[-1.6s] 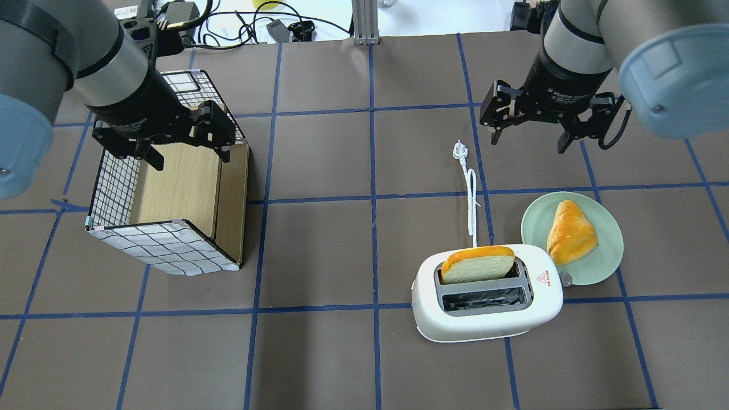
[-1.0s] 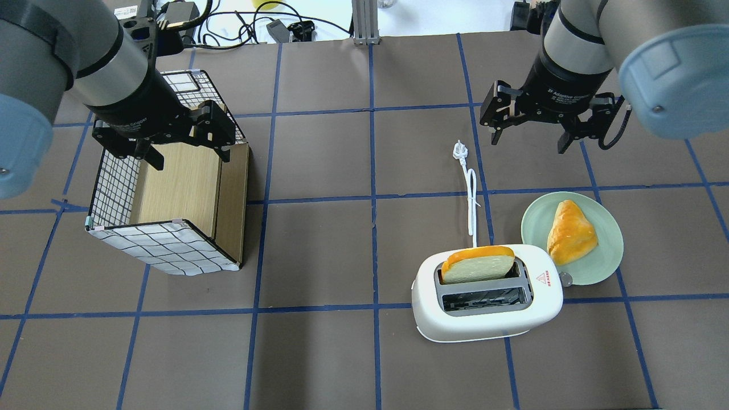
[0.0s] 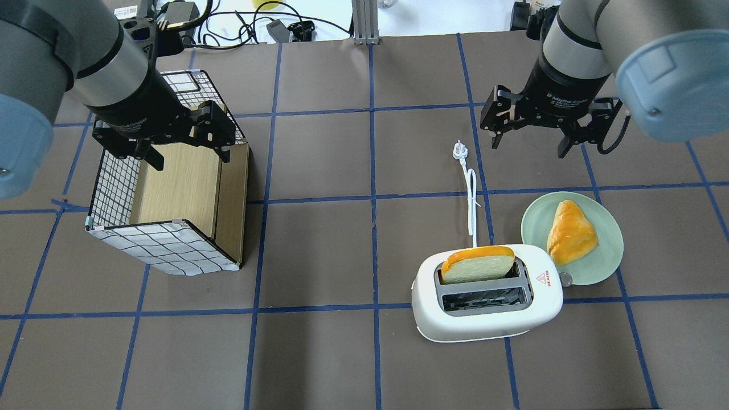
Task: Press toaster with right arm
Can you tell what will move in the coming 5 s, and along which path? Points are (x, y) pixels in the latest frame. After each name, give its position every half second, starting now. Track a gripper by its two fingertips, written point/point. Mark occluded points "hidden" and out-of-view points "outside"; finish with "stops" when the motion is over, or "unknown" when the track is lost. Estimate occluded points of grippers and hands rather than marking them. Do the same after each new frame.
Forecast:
robot's right gripper: (498, 143)/(559, 151) (499, 141)/(560, 149) (509, 136)/(571, 142) (528, 136)/(575, 141) (572, 147)/(577, 148) (590, 185)/(591, 185) (590, 218)/(590, 218) (587, 242)/(587, 242) (579, 267)/(579, 268) (577, 282)/(577, 282) (580, 292)/(580, 293)

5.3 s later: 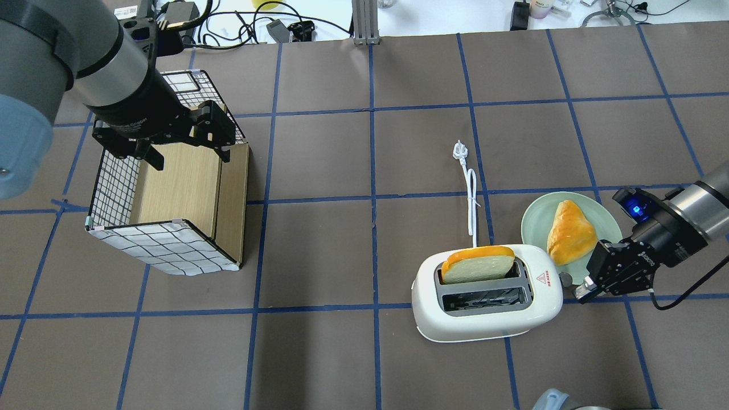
robot's right gripper: (579, 296)/(579, 296) (577, 295)/(577, 295) (578, 294)/(578, 294) (580, 292)/(580, 292) (576, 289)/(576, 289) (573, 286)/(573, 286) (570, 285)/(570, 285) (567, 283)/(568, 284) (564, 286)/(564, 286) (563, 285)/(563, 285) (569, 284)/(569, 284)

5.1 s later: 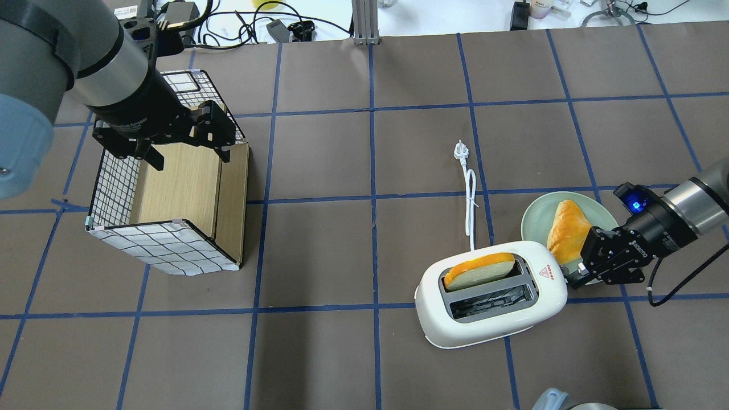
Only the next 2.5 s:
robot's right gripper: (573, 282)/(573, 282) (617, 246)/(628, 253) (639, 176)/(690, 200) (570, 122)/(628, 138) (486, 119)/(544, 130) (481, 143)/(542, 151)

